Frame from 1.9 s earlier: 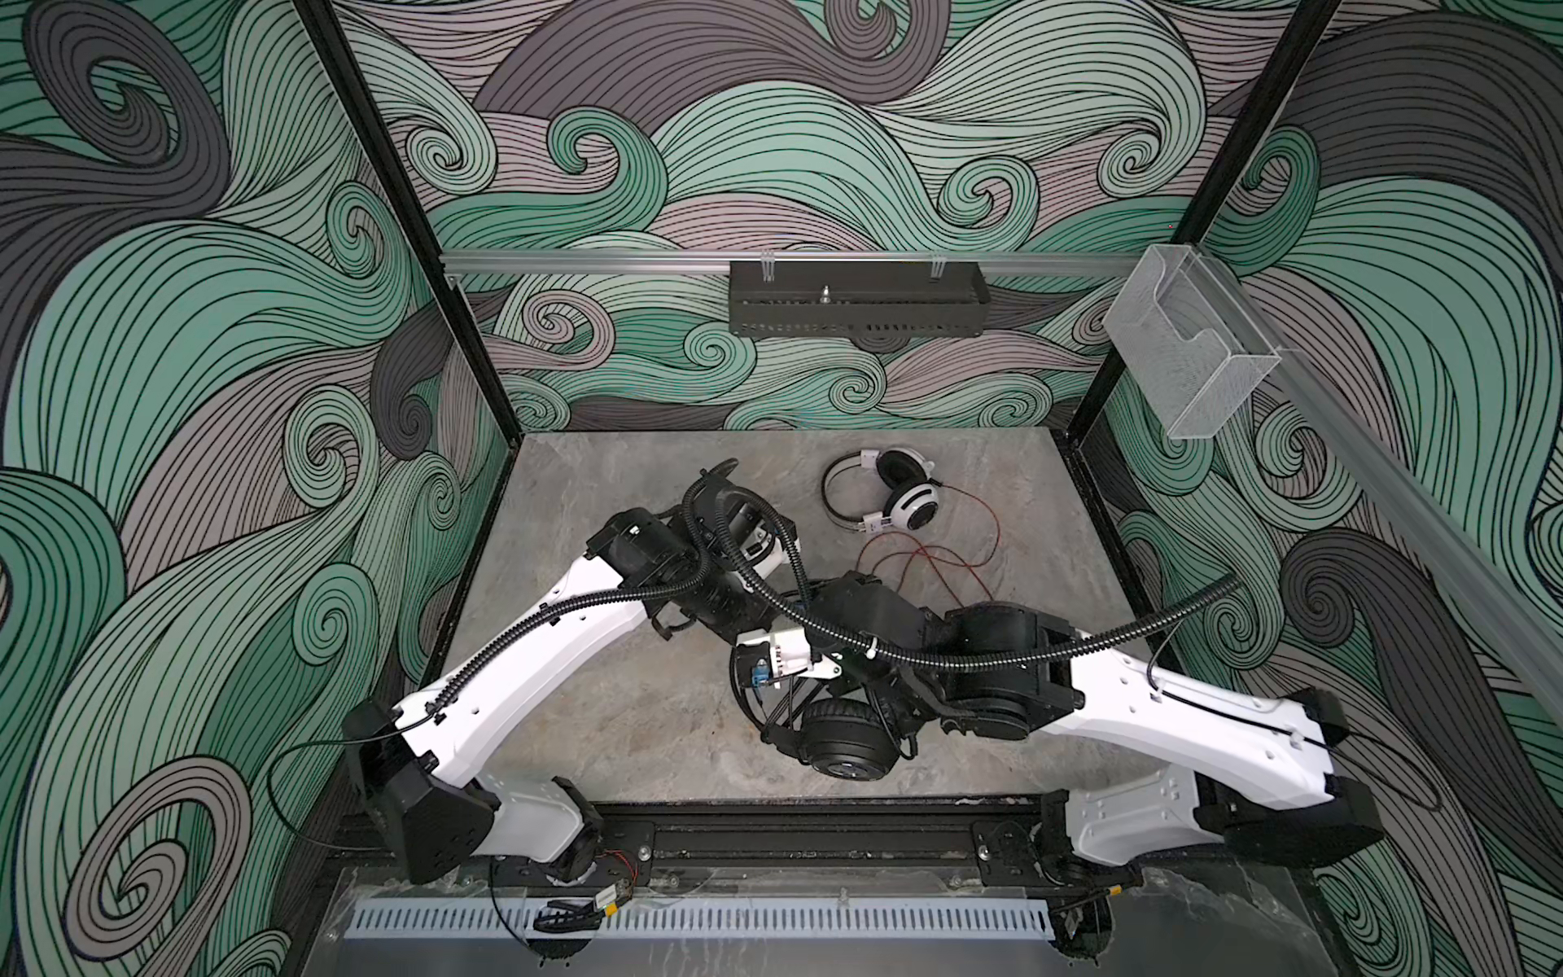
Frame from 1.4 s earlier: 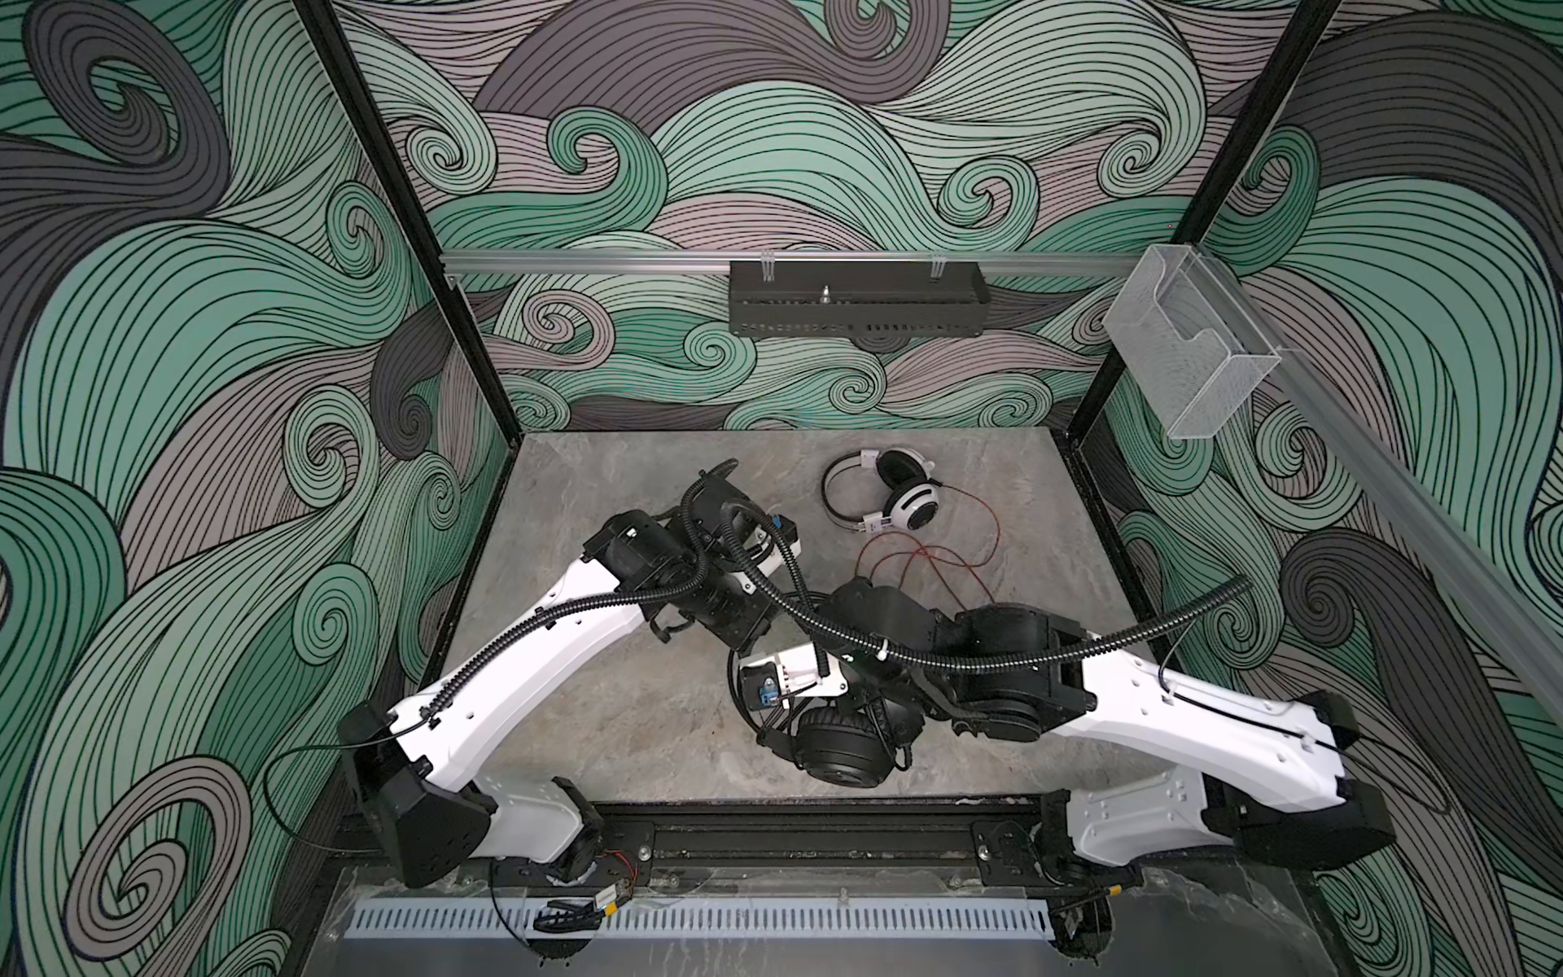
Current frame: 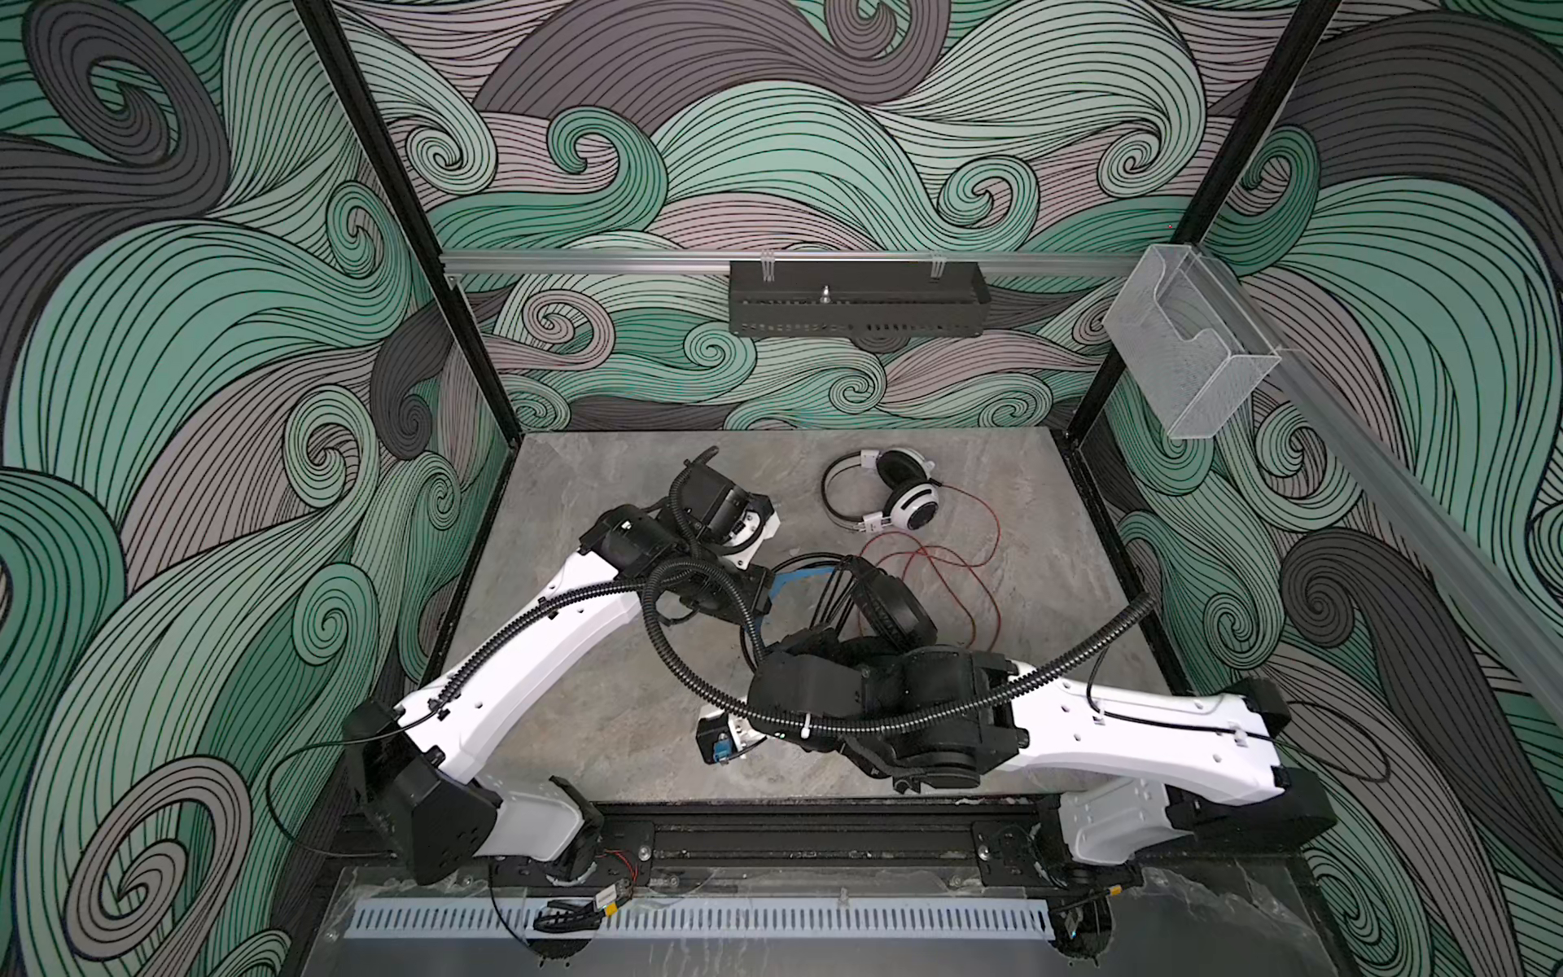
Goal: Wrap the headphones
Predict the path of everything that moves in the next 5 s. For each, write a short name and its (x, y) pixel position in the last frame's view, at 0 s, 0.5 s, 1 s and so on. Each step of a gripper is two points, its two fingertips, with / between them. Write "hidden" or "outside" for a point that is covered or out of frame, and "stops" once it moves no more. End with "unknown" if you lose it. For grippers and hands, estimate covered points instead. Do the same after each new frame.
black and blue headphones: (835, 637) (786, 655) (776, 674) (774, 679) (789, 651) (817, 622) (832, 600) (840, 584) (847, 574) (840, 547) (781, 494)
robot's left gripper: (766, 610)/(768, 610) (725, 606)/(726, 608) (714, 604)/(716, 606) (710, 591)/(712, 593) (722, 575)/(724, 577) (741, 546)/(743, 547) (750, 534)/(752, 535) (757, 524)/(759, 525) (761, 517)/(763, 518) (750, 508)/(752, 509) (692, 505)/(694, 505)
robot's right gripper: (775, 652)/(774, 651) (804, 612)/(803, 611) (807, 592)/(807, 583) (831, 596)/(838, 568) (824, 577)/(846, 540) (812, 586)/(830, 557) (818, 606)/(832, 585) (811, 603)/(825, 588) (798, 608)/(810, 597) (803, 615)/(805, 613) (819, 629)/(819, 629)

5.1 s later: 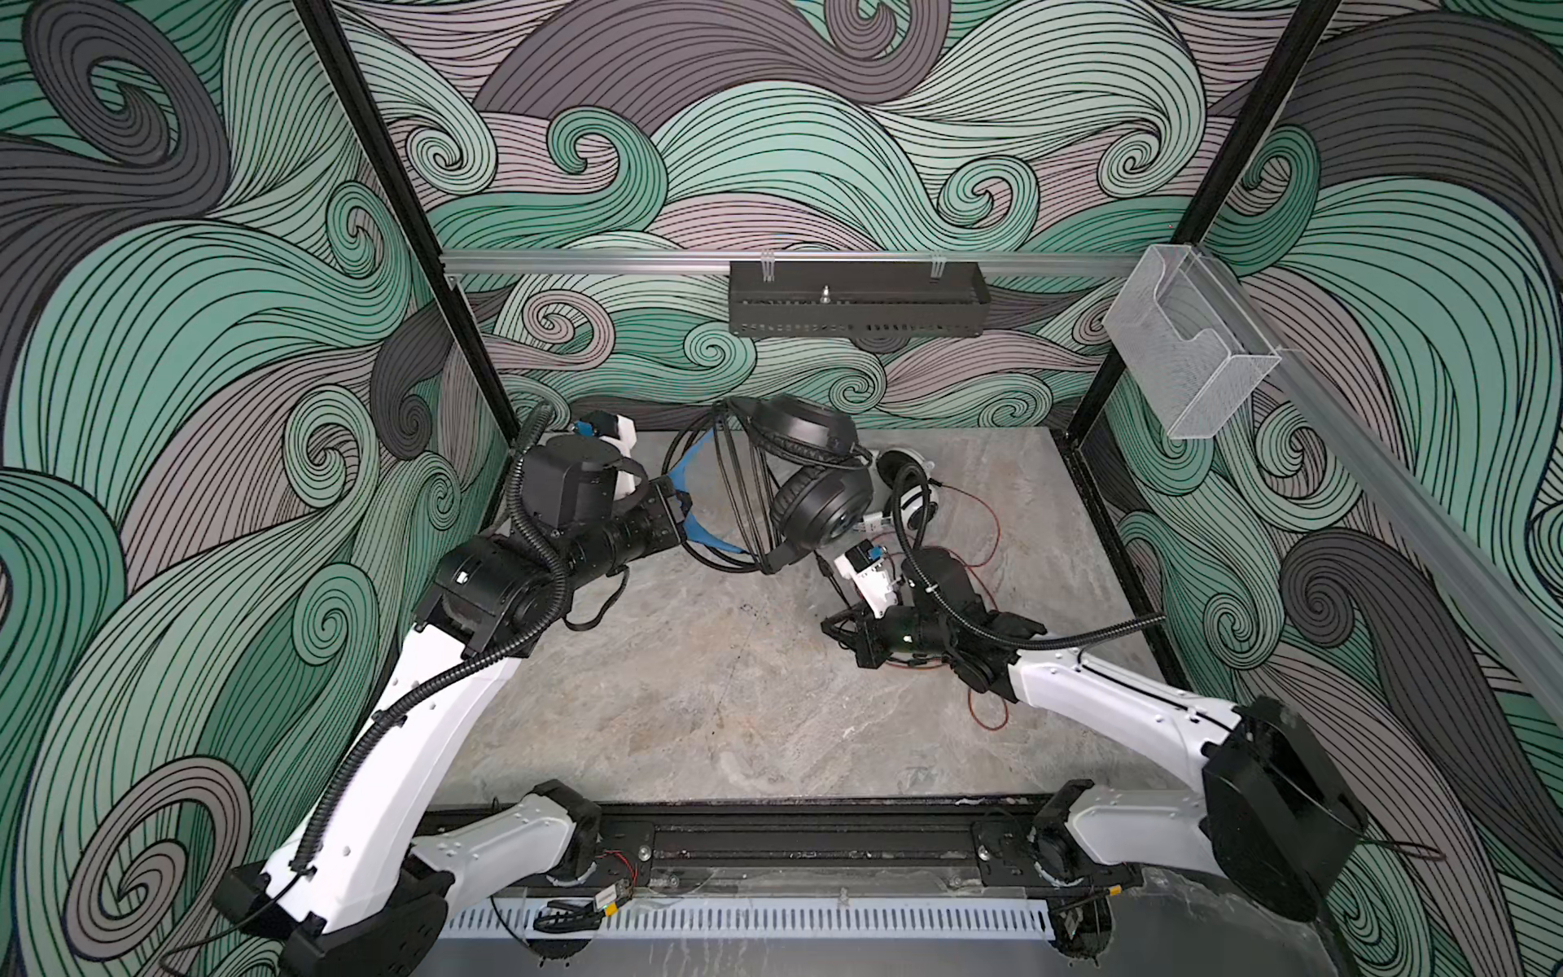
black and blue headphones: (769, 484) (770, 472) (786, 501) (786, 583) (791, 633) (794, 645) (796, 662) (796, 674) stops
robot's left gripper: (684, 500)/(686, 499) (672, 475)/(674, 474) (688, 487)/(691, 487) (713, 565)/(715, 566) (730, 593)/(732, 594) (733, 600)/(735, 601) (729, 607)/(731, 608) stops
robot's right gripper: (822, 628)/(823, 627) (819, 641)/(819, 640) (807, 633)/(808, 631) (788, 632)/(788, 630) (804, 596)/(803, 594) (821, 599)/(821, 597) (821, 608)/(820, 601) (821, 619)/(821, 613) (831, 619)/(831, 606) stops

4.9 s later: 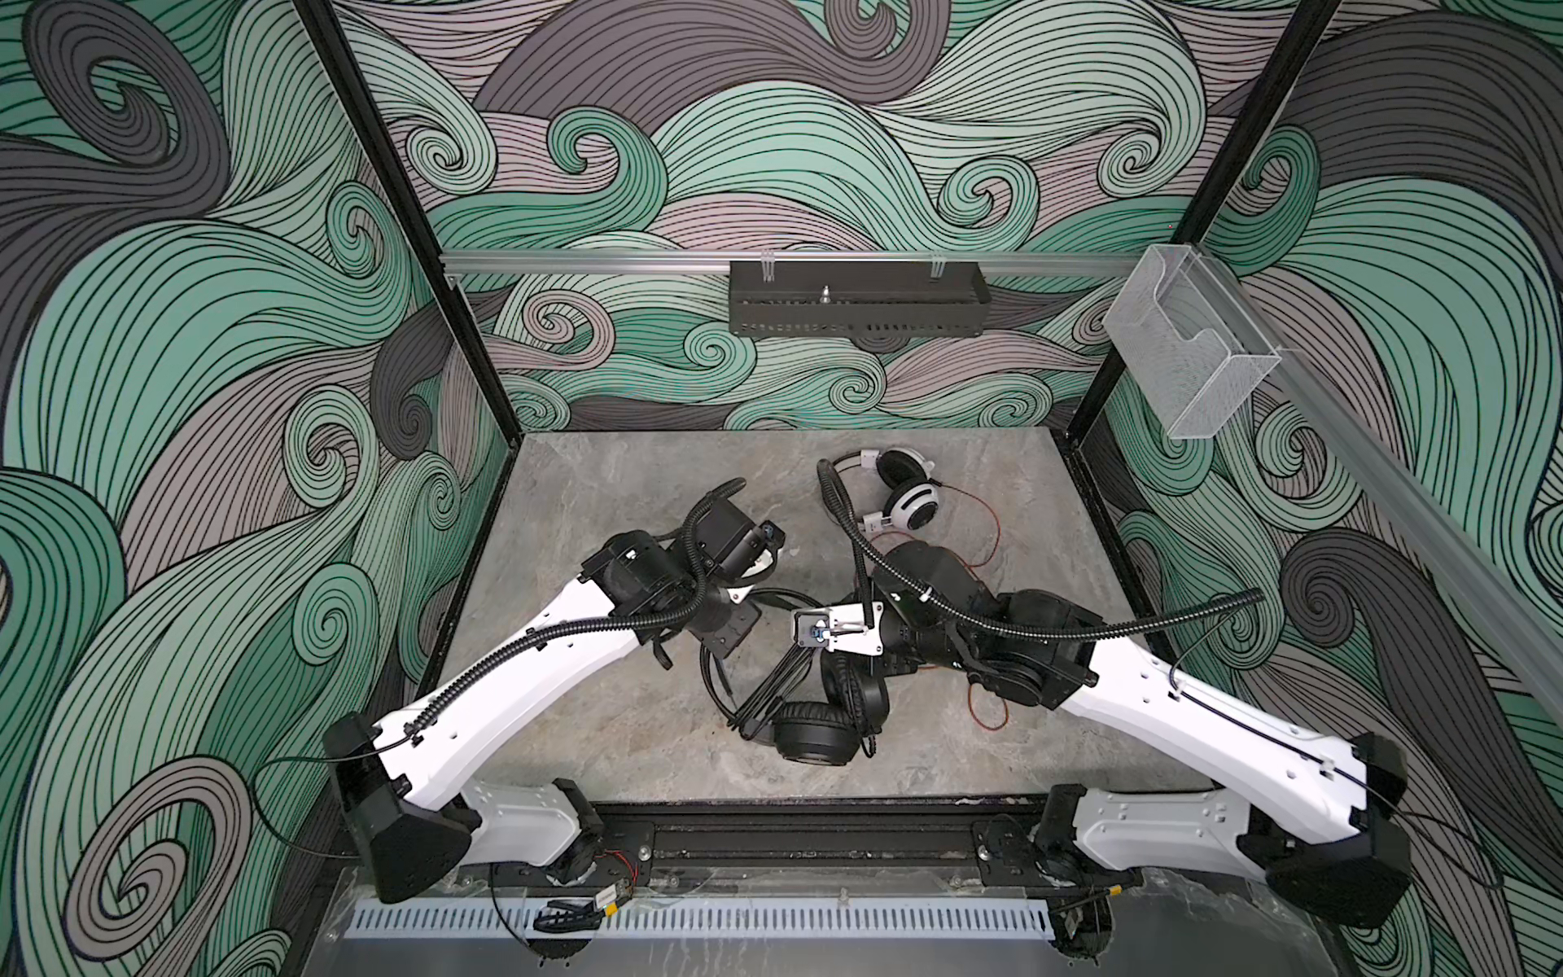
black and blue headphones: (796, 679) (796, 679) (799, 672) (799, 679) (788, 665) (755, 564) (722, 509) (709, 504) stops
robot's left gripper: (731, 616)/(733, 618) (731, 617)/(733, 619) (734, 613)/(736, 615) (737, 614)/(738, 616) (727, 613)/(729, 615) (683, 546)/(685, 546) (661, 499)/(663, 499) (651, 504)/(660, 504) (631, 500)/(664, 496) (706, 528)/(747, 522) (802, 503)/(837, 489)
robot's right gripper: (838, 621)/(838, 604) (848, 624)/(850, 608) (851, 614)/(853, 599) (859, 608)/(866, 586) (867, 613)/(882, 577) (863, 598)/(906, 545) (865, 597)/(914, 542) (862, 597)/(911, 543) (856, 576)/(906, 521) (856, 573)/(907, 521) (909, 569)/(968, 533)

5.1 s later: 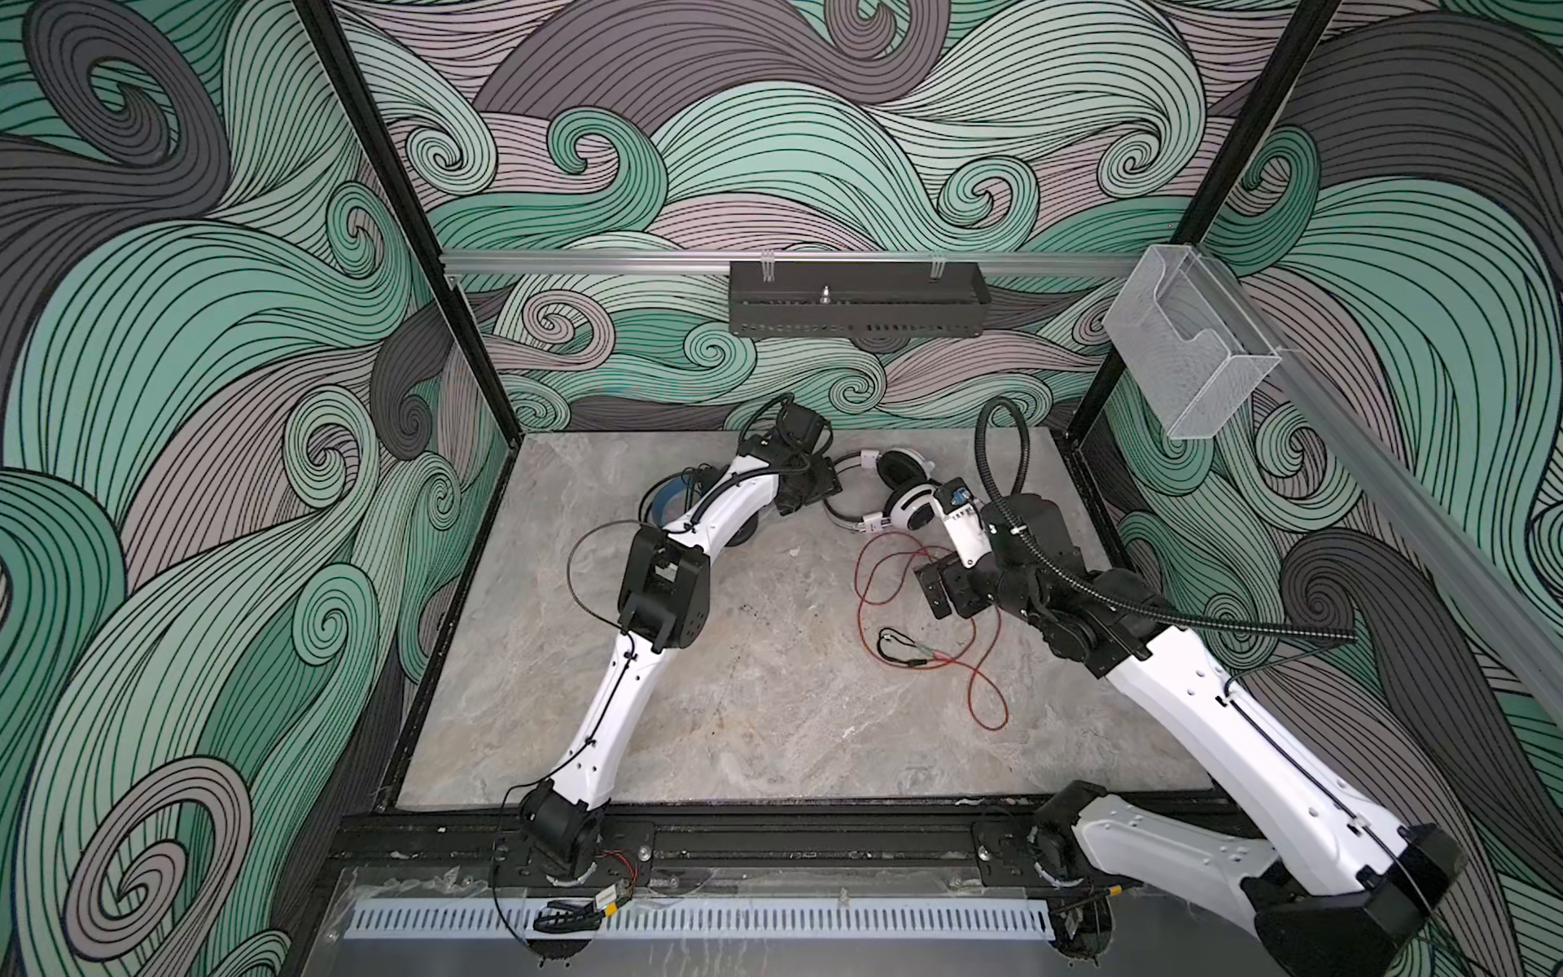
white headphones with red cable: (882, 491) (882, 491) (879, 498) (845, 559) (804, 630) (801, 634) (799, 630) (800, 592) (792, 555) (779, 524) (772, 510)
robot's left gripper: (802, 502)/(836, 487) (816, 520)/(841, 510) (827, 517)/(829, 516) (789, 571)/(791, 571) (738, 636)/(740, 635) (721, 628)/(748, 622) (726, 626)/(745, 624) (733, 608)/(735, 607) (714, 529)/(716, 529) (701, 497)/(704, 498) (688, 480)/(691, 480)
robot's right gripper: (917, 571)/(977, 537) (927, 574)/(988, 541) (930, 576)/(992, 545) (926, 577)/(988, 546) (923, 579)/(984, 550) (917, 583)/(977, 554) (915, 587)/(974, 558) (916, 611)/(973, 582) (895, 620)/(939, 582) (873, 623)/(900, 584) (855, 614)/(875, 588)

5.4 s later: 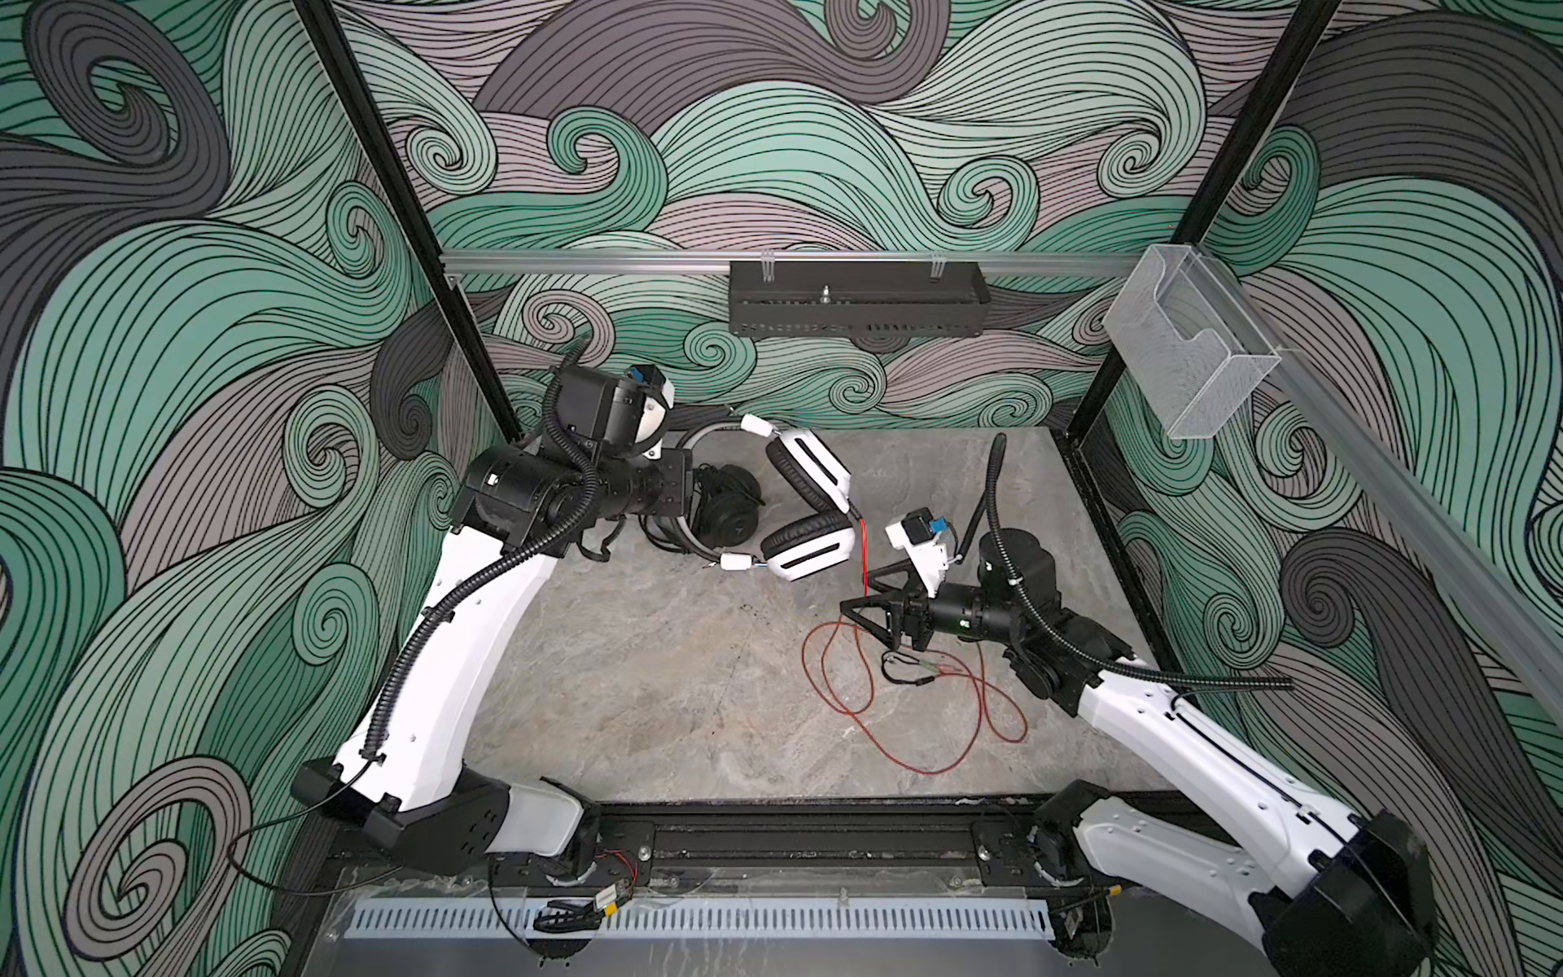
white headphones with red cable: (767, 498) (757, 482) (750, 467) (742, 458) (722, 472) (719, 522) (769, 609) (799, 646) (817, 664) (825, 664) (833, 661)
robot's left gripper: (683, 478)/(685, 478) (674, 472)/(677, 471) (665, 462)/(667, 462) (661, 458)/(663, 457) (629, 474)/(632, 473) (621, 517)/(624, 516) (706, 561)/(708, 562) (747, 583)/(749, 584) (761, 594)/(763, 596) (768, 594)/(770, 595) (774, 594)/(776, 595)
robot's right gripper: (841, 607)/(861, 580) (822, 593)/(840, 567) (806, 592)/(820, 571) (803, 596)/(813, 583) (871, 584)/(873, 584) (908, 541)/(909, 539) (811, 526)/(811, 525) (817, 536)/(817, 534) (829, 543)/(836, 520) (847, 543)/(863, 504) (847, 546)/(876, 493)

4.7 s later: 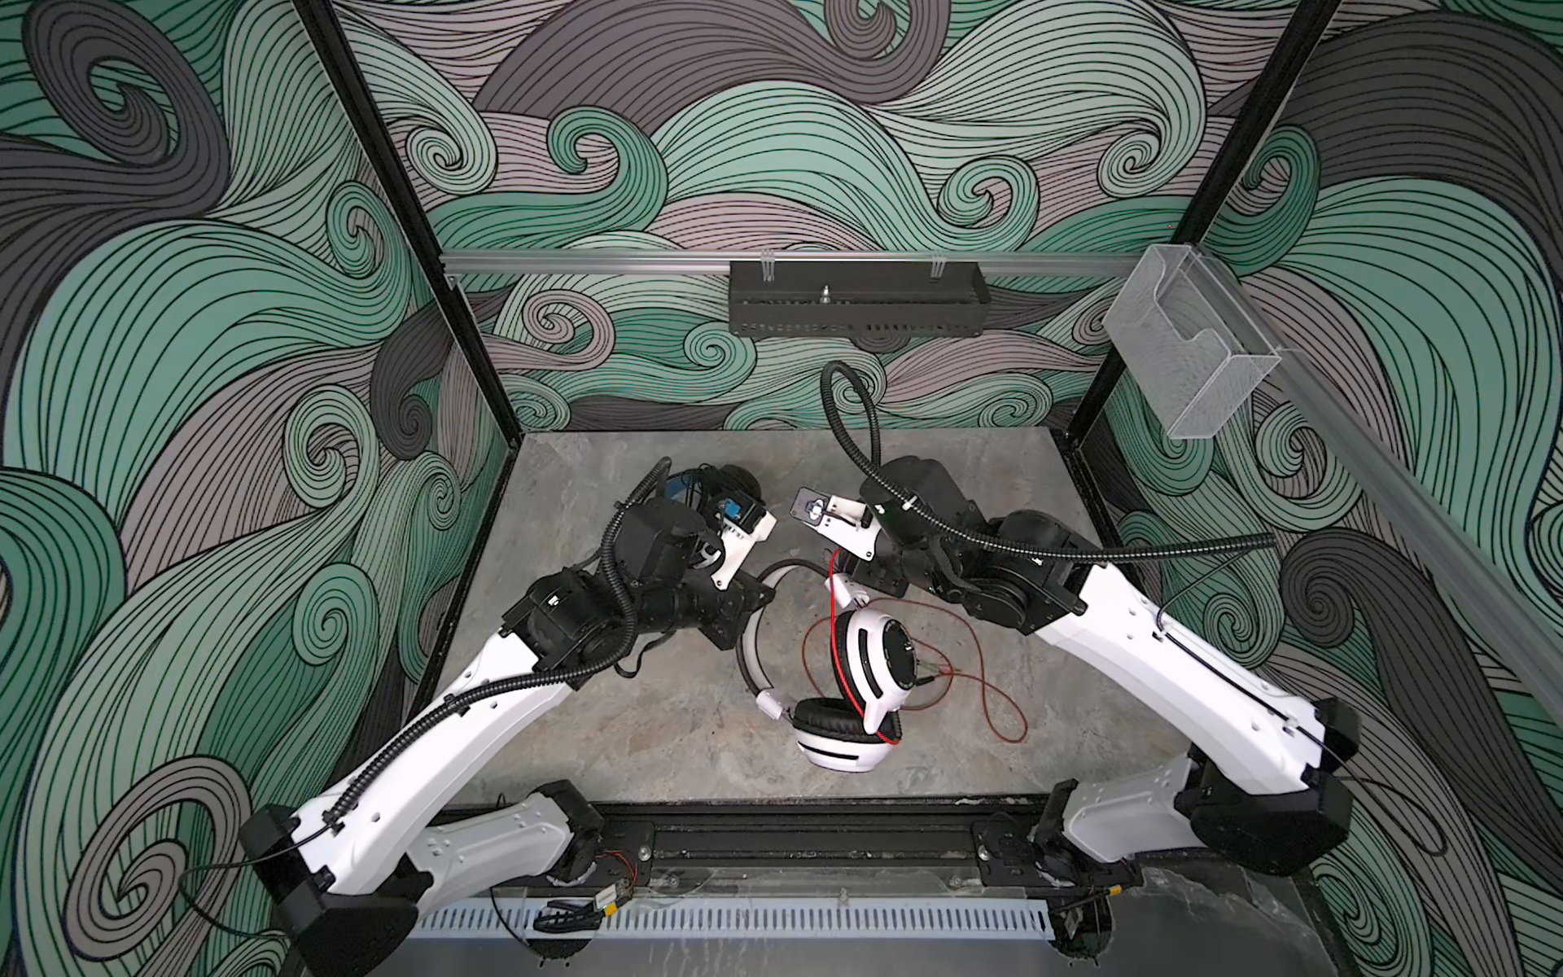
white headphones with red cable: (828, 664) (835, 659) (847, 623) (853, 600) (855, 574) (852, 537) (850, 495) (846, 457) (839, 426) (823, 412) (804, 410)
robot's left gripper: (771, 594)/(773, 596) (776, 589)/(778, 590) (783, 555)/(785, 556) (786, 528)/(788, 529) (783, 508)/(785, 509) (774, 488)/(776, 488) (770, 467)/(772, 467) (755, 447)/(757, 447) (762, 436)/(764, 436) (739, 414)/(742, 413) (708, 422)/(710, 421)
robot's right gripper: (845, 544)/(862, 504) (852, 547)/(885, 494) (853, 556)/(892, 504) (848, 573)/(879, 528) (832, 584)/(855, 553) (842, 601)/(854, 586) (847, 622)/(851, 617) (850, 634)/(851, 633) (856, 637)/(856, 636) (853, 648)/(853, 647) (842, 646)/(843, 645)

